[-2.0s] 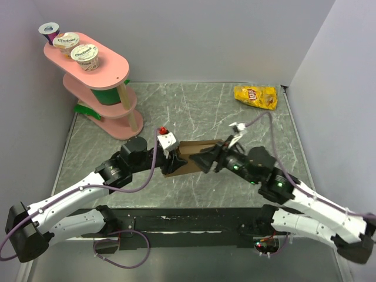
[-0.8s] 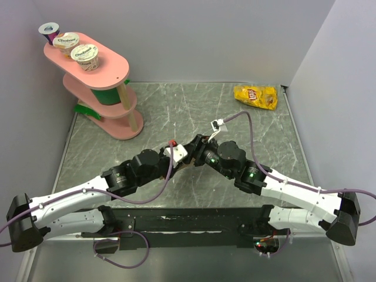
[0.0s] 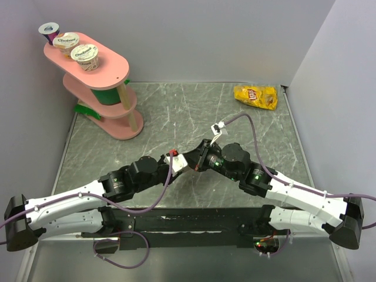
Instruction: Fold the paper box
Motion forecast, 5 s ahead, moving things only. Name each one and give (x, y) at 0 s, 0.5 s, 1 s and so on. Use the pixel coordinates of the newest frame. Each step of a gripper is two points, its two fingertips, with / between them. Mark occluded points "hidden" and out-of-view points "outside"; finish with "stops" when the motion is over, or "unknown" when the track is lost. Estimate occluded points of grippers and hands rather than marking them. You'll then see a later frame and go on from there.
brown cardboard box: (190, 159) (190, 166) (192, 170) (195, 175) (198, 180) (197, 180) (192, 171) (191, 171) (190, 172) (186, 178) (185, 183)
robot's left gripper: (180, 164)/(183, 170) (184, 166)/(187, 172) (187, 166)/(190, 171) (187, 168)/(189, 174) (189, 174)/(191, 180) (187, 179)/(188, 184) (182, 168)/(183, 174) (182, 169)/(184, 174) (182, 168)/(183, 173) (177, 175)/(179, 180) (175, 179)/(177, 183)
robot's right gripper: (180, 155)/(180, 155) (182, 154)/(182, 154) (183, 152)/(183, 152) (181, 155)/(191, 151) (201, 143)/(214, 139) (215, 149)/(227, 143) (223, 161)/(231, 155) (199, 165)/(202, 162) (196, 160)/(199, 158) (189, 170)/(192, 168) (186, 174)/(192, 171)

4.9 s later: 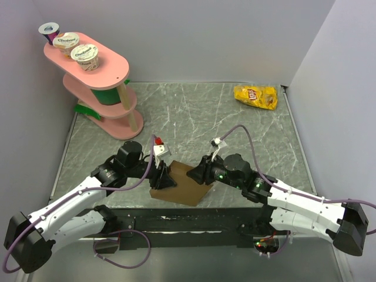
brown cardboard box: (184, 183) (190, 179) (192, 182) (193, 184) (193, 185) (192, 186) (188, 188) (184, 195) (186, 170) (186, 166) (186, 165)
robot's left gripper: (175, 178)/(176, 183) (183, 174)/(184, 178) (184, 176)/(184, 181) (184, 178)/(184, 183) (184, 180)/(184, 185) (183, 180)/(184, 185) (180, 182)/(181, 187) (176, 187)/(177, 192) (177, 167)/(179, 172) (176, 163)/(179, 168) (177, 163)/(179, 168)
robot's right gripper: (186, 174)/(191, 172) (186, 183)/(196, 165) (182, 180)/(186, 165) (178, 177)/(180, 165) (178, 176)/(180, 166) (178, 175)/(180, 166) (175, 175)/(176, 170) (171, 180)/(172, 175) (204, 154)/(217, 143) (215, 157)/(224, 153) (215, 156)/(220, 153)

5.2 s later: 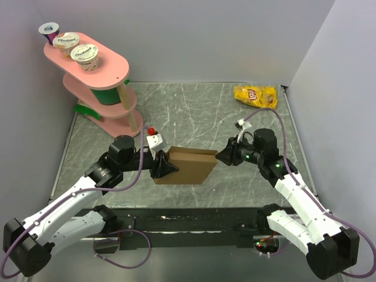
brown cardboard box: (186, 165) (188, 165) (192, 166) (189, 165) (183, 162) (182, 164) (180, 164) (175, 158) (171, 148) (169, 140) (173, 135)
robot's left gripper: (176, 163)/(178, 168) (177, 162)/(179, 168) (181, 165)/(184, 171) (186, 168)/(189, 174) (176, 162)/(179, 168) (169, 159)/(169, 164) (165, 157)/(163, 162) (163, 158)/(161, 163) (157, 152)/(155, 157) (153, 133)/(152, 139) (150, 79)/(151, 86)
robot's right gripper: (216, 156)/(219, 154) (218, 156)/(218, 156) (219, 155)/(219, 155) (222, 158)/(222, 158) (215, 149)/(227, 143) (224, 138)/(232, 132) (222, 150)/(222, 143) (221, 158)/(220, 151) (216, 147)/(221, 138) (215, 148)/(220, 139) (212, 148)/(217, 138)

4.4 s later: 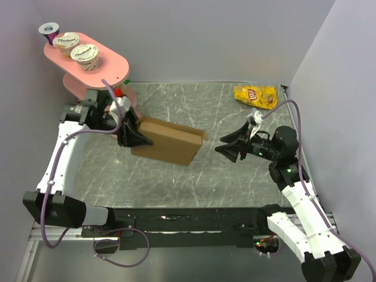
brown cardboard box: (168, 140) (172, 135) (176, 130) (180, 126) (182, 131) (185, 135) (188, 138) (188, 139) (187, 140) (186, 140) (183, 142)
robot's left gripper: (154, 136)/(153, 142) (150, 78)/(150, 85) (149, 88)/(151, 93) (168, 128)/(169, 132) (171, 131)/(171, 136) (174, 133)/(176, 138) (178, 136)/(180, 141) (177, 137)/(180, 142) (171, 139)/(174, 142) (172, 138)/(175, 140) (169, 136)/(171, 140)
robot's right gripper: (215, 148)/(220, 139) (212, 148)/(217, 138) (223, 133)/(230, 126) (224, 114)/(232, 110) (217, 120)/(223, 118) (219, 122)/(219, 122) (218, 126)/(218, 126) (216, 124)/(216, 124) (213, 125)/(213, 125) (213, 124)/(213, 124) (205, 129)/(218, 126)

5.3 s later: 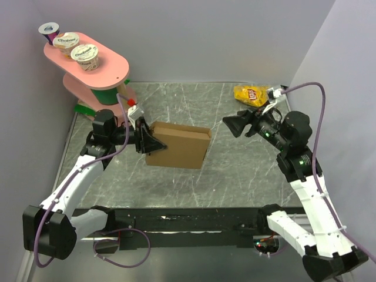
brown cardboard box: (179, 145) (178, 147) (177, 153) (176, 159) (175, 161) (175, 160) (178, 161) (178, 164) (175, 164) (177, 161) (175, 154)
robot's left gripper: (166, 142)/(166, 146) (165, 142)/(164, 146) (162, 149)/(161, 154) (161, 153)/(160, 157) (161, 154)/(159, 158) (162, 155)/(162, 159) (166, 156)/(166, 160) (168, 157)/(169, 160) (167, 154)/(168, 157) (168, 155)/(169, 159) (168, 149)/(172, 154)
robot's right gripper: (223, 117)/(237, 112) (220, 142)/(222, 129) (214, 148)/(215, 139) (208, 155)/(208, 146) (210, 162)/(210, 148) (206, 153)/(208, 143) (195, 166)/(196, 146) (182, 171)/(188, 150) (178, 170)/(185, 154) (178, 166)/(188, 147) (183, 141)/(193, 138)

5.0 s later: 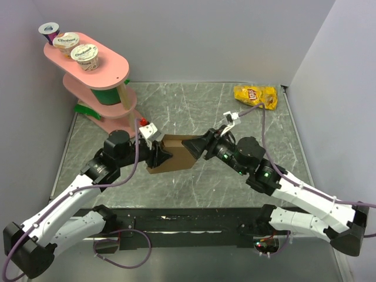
brown cardboard box: (175, 153) (174, 155) (173, 157) (172, 159) (174, 161) (180, 164) (183, 166) (182, 168) (183, 170) (186, 170) (190, 171)
robot's left gripper: (169, 149)/(172, 154) (170, 152)/(174, 157) (170, 153)/(174, 158) (169, 154)/(173, 159) (171, 157)/(175, 162) (175, 159)/(178, 163) (178, 159)/(180, 163) (176, 163)/(178, 167) (177, 166)/(179, 170) (178, 164)/(181, 168) (181, 168)/(182, 172)
robot's right gripper: (182, 140)/(191, 138) (167, 143)/(175, 143) (163, 142)/(170, 142) (166, 144)/(167, 144) (168, 146)/(168, 146) (171, 146)/(171, 146) (172, 144)/(172, 144) (172, 146)/(172, 146) (174, 150)/(174, 150) (179, 153)/(189, 149) (196, 144)/(205, 141)

